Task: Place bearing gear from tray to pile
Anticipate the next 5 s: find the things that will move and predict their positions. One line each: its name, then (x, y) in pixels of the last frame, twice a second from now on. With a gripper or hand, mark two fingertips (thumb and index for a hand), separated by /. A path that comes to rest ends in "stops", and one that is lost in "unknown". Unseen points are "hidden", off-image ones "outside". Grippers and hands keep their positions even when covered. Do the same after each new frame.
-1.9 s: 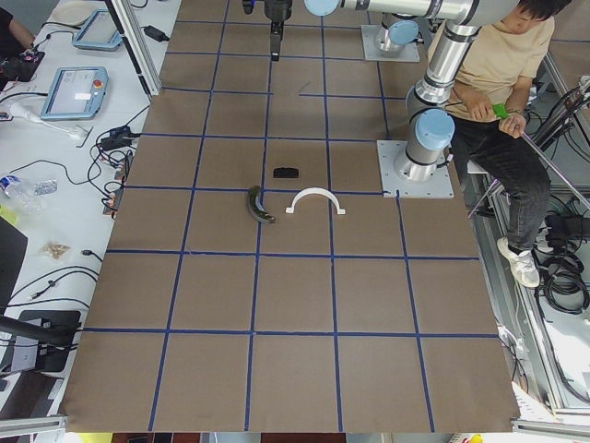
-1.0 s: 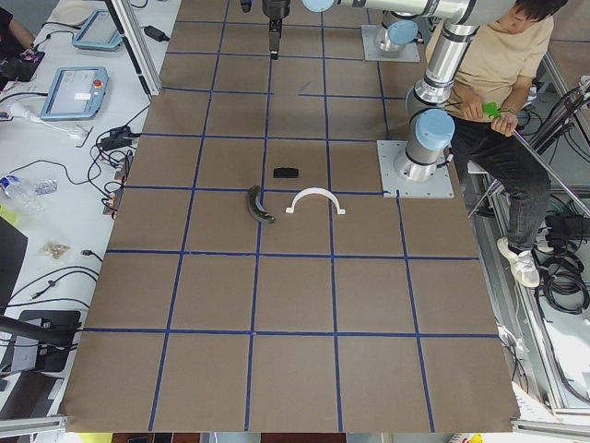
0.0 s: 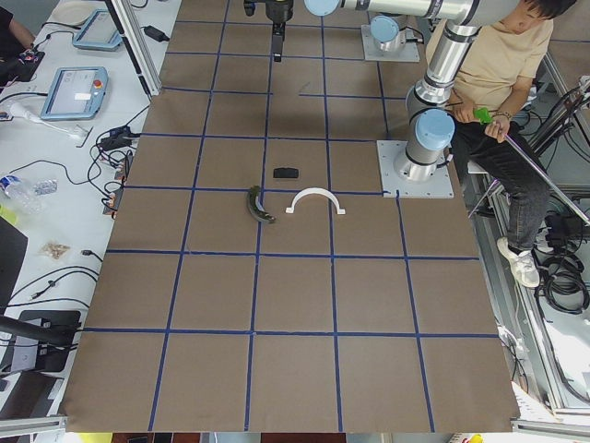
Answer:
green-handled reacher tool: (537, 168) (531, 176) (526, 185) (528, 179) (531, 170) (532, 161) (531, 155) (533, 160) (533, 172) (520, 194) (504, 215)
hand of person in beige shirt on the left: (476, 112)/(473, 121) (473, 107)/(471, 118) (471, 103)/(469, 114) (469, 102)/(468, 113) (467, 102)/(467, 112) (466, 101)/(466, 111) (466, 101)/(466, 111) (466, 101)/(466, 111) (467, 101)/(468, 111) (476, 115)/(473, 125) (485, 132)/(478, 142)
hand of person in beige shirt on the right: (492, 124)/(486, 132) (487, 123)/(480, 131) (482, 123)/(474, 129) (482, 120)/(474, 127) (483, 116)/(476, 125) (484, 113)/(477, 123) (485, 112)/(478, 122) (485, 113)/(478, 124) (485, 115)/(478, 124) (487, 126)/(479, 136) (488, 139)/(481, 150)

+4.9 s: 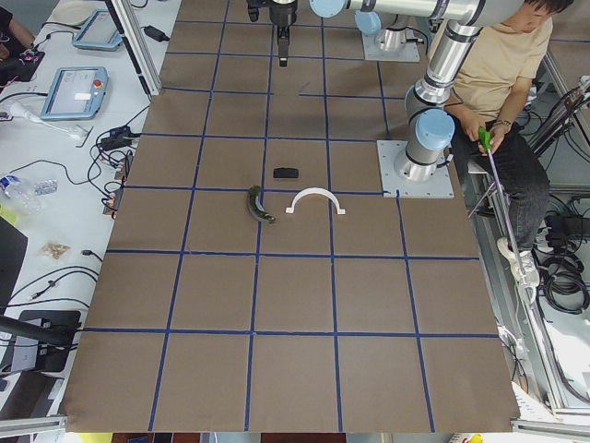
green-handled reacher tool: (507, 214) (486, 221) (481, 212) (478, 201) (476, 192) (476, 191) (476, 191) (476, 192) (476, 193) (477, 194) (483, 206)
hand of person in beige shirt on the left: (485, 130)/(478, 140) (484, 146)/(478, 155) stops
hand of person in beige shirt on the right: (489, 137)/(481, 148) (488, 151)/(483, 164) stops
robot's left gripper: (283, 67)/(283, 49) (283, 68)/(282, 49) (283, 68)/(282, 50) (282, 68)/(281, 50) (282, 68)/(281, 50) (282, 69)/(281, 50) (280, 69)/(280, 50) (276, 69)/(275, 51) (271, 75)/(273, 58) (269, 90)/(272, 74) (276, 102)/(278, 86)
robot's right gripper: outside outside outside outside (275, 36)/(275, 33) (283, 78)/(283, 74) (292, 97)/(293, 94) (286, 94)/(287, 84) (276, 49)/(275, 36) (277, 6)/outside outside

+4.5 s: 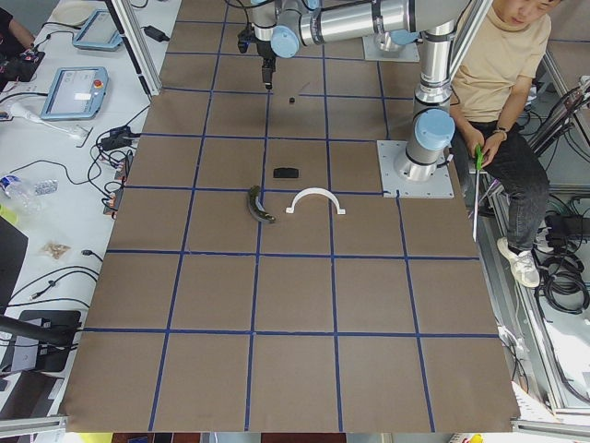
small black bearing gear: (291, 100) (291, 100) (291, 100) (291, 100) (292, 100) (293, 100) (292, 103) (285, 114) (279, 125) (277, 147) (278, 168)
green-handled reacher tool: (477, 194) (483, 206) (489, 218) (496, 231) (500, 229) (504, 228) (504, 222) (491, 204) (478, 186) (473, 182) (482, 191)
hand of person in beige shirt on the right: (484, 151)/(480, 164) (483, 150)/(480, 162) (483, 149)/(479, 161) (482, 148)/(478, 159) (489, 146)/(487, 156) (496, 145)/(497, 153) (503, 143)/(505, 150) (507, 141)/(509, 148) (511, 139)/(514, 146) stops
robot's left gripper: (270, 90)/(273, 75) (276, 102)/(278, 87) (284, 106)/(287, 91) (287, 108)/(289, 93) (289, 108)/(290, 94) (292, 105)/(294, 95) (295, 104)/(295, 99) (287, 105)/(287, 101) (278, 121)/(278, 117) (278, 147)/(279, 143) (281, 175)/(281, 170)
robot's right gripper: (277, 5)/outside outside outside stops

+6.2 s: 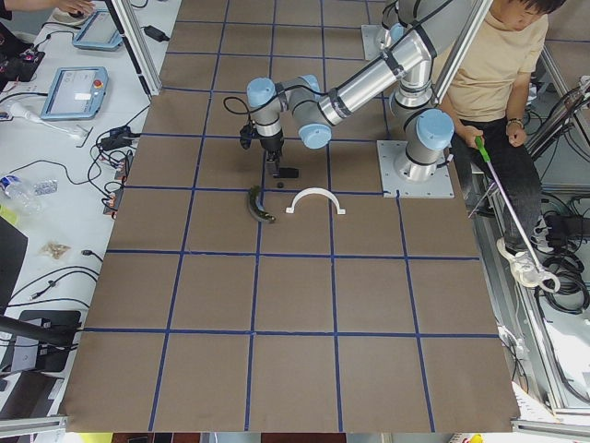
green-handled reacher tool: (519, 220) (504, 207) (488, 195) (473, 183) (473, 172) (473, 171) (473, 171) (472, 173) (472, 175) (475, 184) (490, 220)
robot's left gripper: (279, 178)/(281, 159) (279, 149)/(282, 131) (289, 122)/(290, 104) (293, 97)/(293, 79) (277, 71)/(278, 54) stops

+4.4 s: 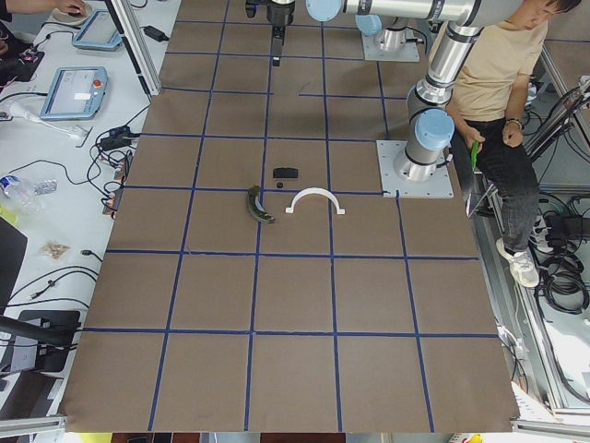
small black bearing gear: hidden hidden hidden hidden hidden hidden hidden hidden (260, 30) (264, 53) (271, 84)
green-handled reacher tool: (472, 175) (486, 212) (501, 214) (516, 197) (532, 180) (537, 175) (537, 177) (536, 180) (536, 180) (537, 183) (532, 202)
hand of person in beige shirt on the left: (483, 139)/(474, 150) (483, 136)/(478, 148) (484, 133)/(481, 146) (486, 131)/(483, 143) (488, 128)/(486, 140) (488, 127)/(487, 138) (488, 127)/(487, 138) (487, 126)/(486, 138) (489, 126)/(487, 138) (490, 127)/(488, 139) (493, 148)/(489, 159)
hand of person in beige shirt on the right: (504, 138)/(506, 145) (505, 138)/(507, 145) (505, 139)/(508, 146) (506, 140)/(509, 147) (506, 141)/(509, 148) (505, 141)/(509, 148) (503, 140)/(507, 148) (502, 140)/(505, 148) (502, 140)/(505, 148) (501, 142)/(500, 151) (495, 149)/(492, 158)
robot's right gripper: outside outside outside outside outside outside outside outside (260, 11)/(260, 8) (264, 57)/(265, 53) (274, 94)/(275, 90)

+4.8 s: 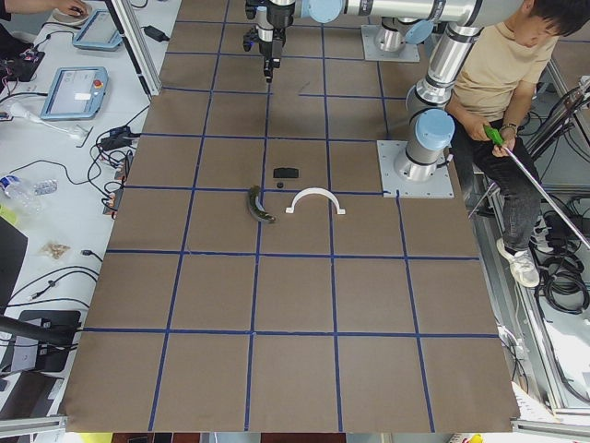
small black bearing gear: (269, 80) (274, 90) (279, 100) (282, 107) (282, 107) (282, 107) (282, 107) (282, 107) (282, 108) (283, 126) (283, 144)
green-handled reacher tool: (538, 186) (524, 225) (509, 264) (499, 296) (501, 304) (504, 312) (504, 315) (497, 301) (490, 287) (486, 271) (482, 254)
hand of person in beige shirt on the left: (490, 128)/(488, 140) (496, 176)/(490, 186) (502, 223)/(492, 231) (507, 262)/(495, 268) (511, 273)/(498, 280) (514, 285)/(502, 292) (515, 293)/(502, 299) (505, 285)/(495, 291) (495, 278)/(488, 283) (490, 260)/(483, 266) (484, 242)/(478, 248)
hand of person in beige shirt on the right: (499, 145)/(495, 154) (489, 154)/(487, 163) (480, 163)/(479, 172) (473, 170)/(473, 179) (473, 170)/(473, 179) (472, 171)/(473, 180) (472, 171)/(473, 180) outside outside outside outside
robot's left gripper: (276, 69)/(278, 52) (276, 69)/(278, 52) (275, 75)/(278, 58) (269, 94)/(272, 77) (271, 99)/(274, 84) (276, 106)/(279, 92) (279, 112)/(282, 98) (280, 115)/(282, 101) (279, 111)/(280, 105) (272, 110)/(273, 106) (267, 128)/(268, 125)
robot's right gripper: (269, 82)/(270, 78) (281, 102)/(282, 99) (282, 103)/(283, 96) (265, 57)/(266, 45) (273, 11)/outside outside outside outside outside stops

